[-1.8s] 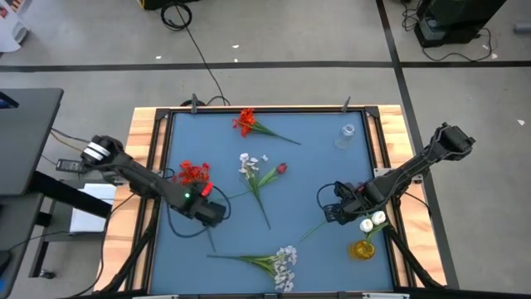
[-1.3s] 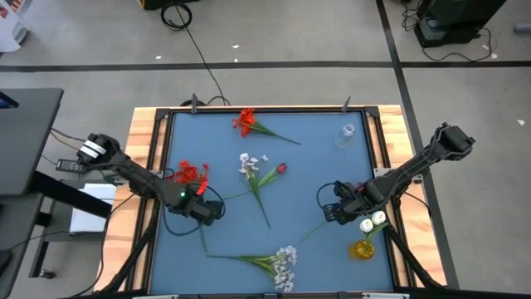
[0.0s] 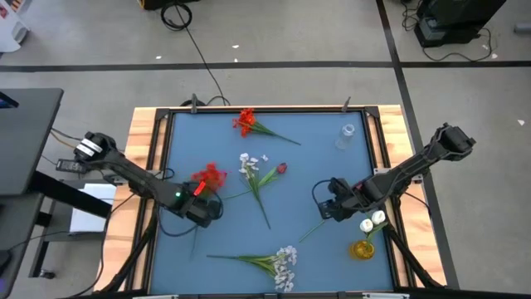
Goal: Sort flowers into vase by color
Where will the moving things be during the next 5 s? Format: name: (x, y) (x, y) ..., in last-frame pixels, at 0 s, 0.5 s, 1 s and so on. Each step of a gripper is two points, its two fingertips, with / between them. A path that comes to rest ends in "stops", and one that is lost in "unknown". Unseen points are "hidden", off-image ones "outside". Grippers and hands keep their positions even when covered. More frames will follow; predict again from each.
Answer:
red flower bunch: (206, 193) (246, 175) (271, 165) (278, 162) (283, 158) (293, 156) (317, 170) (342, 184) (370, 201) (383, 242) (386, 236)
robot's left gripper: (203, 207)/(204, 207) (246, 195)/(247, 196) (266, 180)/(267, 181) (276, 180)/(276, 181) (279, 176)/(279, 177) (285, 176)/(286, 178) (282, 178)/(283, 186) (282, 190)/(283, 197) (279, 197)/(280, 205) stops
robot's right gripper: (326, 211)/(333, 209) (290, 201)/(293, 197) (281, 189)/(281, 181) (281, 183)/(279, 172) (279, 176)/(279, 167) (278, 168)/(278, 166) (299, 177)/(299, 176) (334, 195)/(334, 194) (362, 220)/(361, 218) (377, 265)/(376, 264) (373, 242)/(372, 241)

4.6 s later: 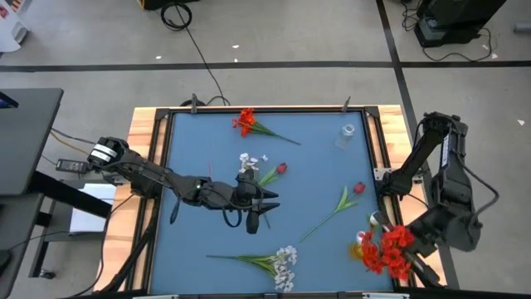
red flower bunch: (385, 251) (386, 233) (387, 234) (387, 235) (382, 240) (379, 249) (382, 261) stops
robot's left gripper: (278, 195)/(280, 204) (278, 195)/(280, 204) (279, 194)/(280, 202) (279, 192)/(280, 200) (280, 181)/(282, 189) (281, 177)/(283, 184) (268, 168)/(272, 174) (253, 145)/(258, 149) (253, 133)/(258, 139) (243, 140)/(248, 146) (237, 140)/(244, 144)
robot's right gripper: (378, 268)/(377, 267) (373, 241)/(372, 240) (375, 230)/(375, 228) (379, 240)/(378, 238) (377, 251)/(372, 242) (400, 251)/(393, 236) (381, 206)/(385, 198) (356, 171)/(360, 167) (324, 158)/(330, 154) (291, 150)/(296, 147) (285, 138)/(290, 134)

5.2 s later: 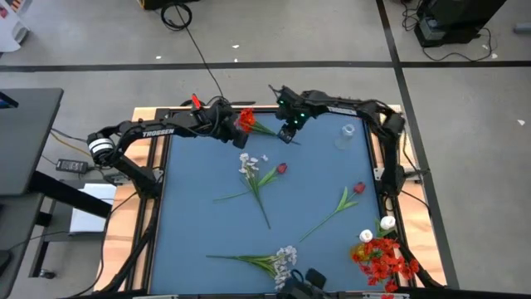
orange-red flower bunch: (256, 126) (256, 126) (253, 110) (253, 89) (258, 77) (256, 88) (262, 99) (274, 119) (287, 127) (334, 138) (368, 167)
robot's left gripper: (239, 137)/(247, 140) (239, 137)/(247, 138) (237, 133)/(245, 133) (235, 119)/(241, 123) (253, 111)/(253, 119) (261, 119)/(260, 124) (262, 133)/(262, 133) (278, 149)/(277, 149) (281, 146)/(282, 151) (279, 144)/(282, 155) (277, 147)/(280, 157)
robot's right gripper: (285, 134)/(288, 129) (288, 144)/(290, 138) (289, 139)/(289, 138) (268, 121)/(268, 121) (262, 125)/(262, 125) (259, 135)/(259, 135) (270, 138)/(274, 131) (275, 149)/(274, 137) (282, 144)/(282, 143) (336, 155)/(336, 154) (371, 192)/(371, 191)

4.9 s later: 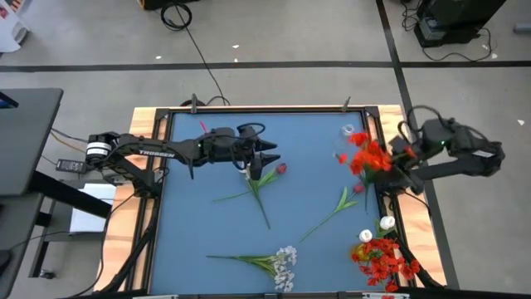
orange-red flower bunch: (367, 163) (373, 183) (378, 202) (384, 212) (376, 217) (374, 216) (373, 213) stops
robot's left gripper: (277, 146)/(280, 156) (274, 152)/(278, 162) (274, 152)/(278, 162) (273, 149)/(278, 158) (273, 149)/(278, 157) (272, 148)/(278, 156) (271, 140)/(276, 148) (267, 138)/(273, 144) (245, 149)/(255, 150) (248, 147)/(257, 150) (244, 138)/(251, 142)
robot's right gripper: (368, 183)/(367, 183) (378, 210)/(377, 209) (379, 224)/(378, 224) (382, 229)/(381, 229) (378, 236)/(377, 235) (383, 239)/(372, 235) (379, 239)/(370, 234) (344, 206)/(345, 200) (328, 176)/(331, 172) (300, 184)/(305, 180) (260, 192)/(265, 189)

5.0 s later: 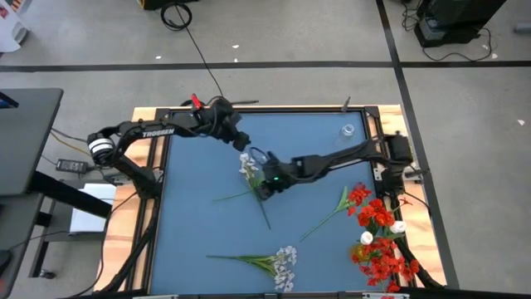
small white flower bunch: (253, 179) (251, 182) (248, 168) (249, 144) (253, 109) (258, 93) (261, 92) (260, 96) (259, 96) (264, 99) (274, 100)
robot's left gripper: (244, 138)/(251, 142) (235, 134)/(242, 139) (232, 135)/(238, 140) (226, 125)/(232, 129) (229, 118)/(234, 122) (242, 111)/(246, 117) (261, 109)/(264, 116) (262, 112)/(262, 113) (261, 112)/(261, 112) (264, 113)/(264, 114) (264, 113)/(264, 116)
robot's right gripper: (260, 192)/(265, 189) (253, 202)/(258, 199) (254, 185)/(255, 184) (256, 162)/(256, 162) (268, 128)/(268, 127) (261, 113)/(261, 113) (263, 119)/(263, 119) (261, 123)/(261, 122) (263, 134)/(262, 124) (260, 125)/(260, 121) (277, 103)/(277, 102)

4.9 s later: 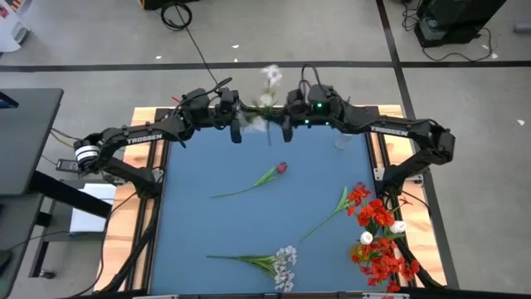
small white flower bunch: (265, 101) (307, 96) (348, 90) (355, 96) (353, 106) (352, 113) stops
large white flower bunch: (269, 265) (269, 265) (269, 265) (269, 265) (269, 265) (269, 265) (269, 265) (269, 265) (269, 265) (269, 265) (294, 220)
robot's left gripper: (265, 114)/(265, 116) (263, 108)/(264, 112) (262, 105)/(264, 109) (261, 102)/(263, 106) (257, 131)/(259, 134) (253, 135)/(255, 139) (254, 177)/(253, 182) (249, 217)/(248, 222) (248, 248)/(246, 259) (243, 254)/(241, 261) (264, 237)/(264, 237)
robot's right gripper: (266, 114)/(266, 113) (328, 89)/(329, 89) (349, 99)/(350, 99) (351, 107)/(352, 107) (344, 126)/(354, 124) (361, 128)/(372, 128) (355, 151)/(362, 152) (353, 156)/(358, 155) (357, 162)/(362, 159) (362, 163)/(367, 160) (364, 162)/(368, 159)

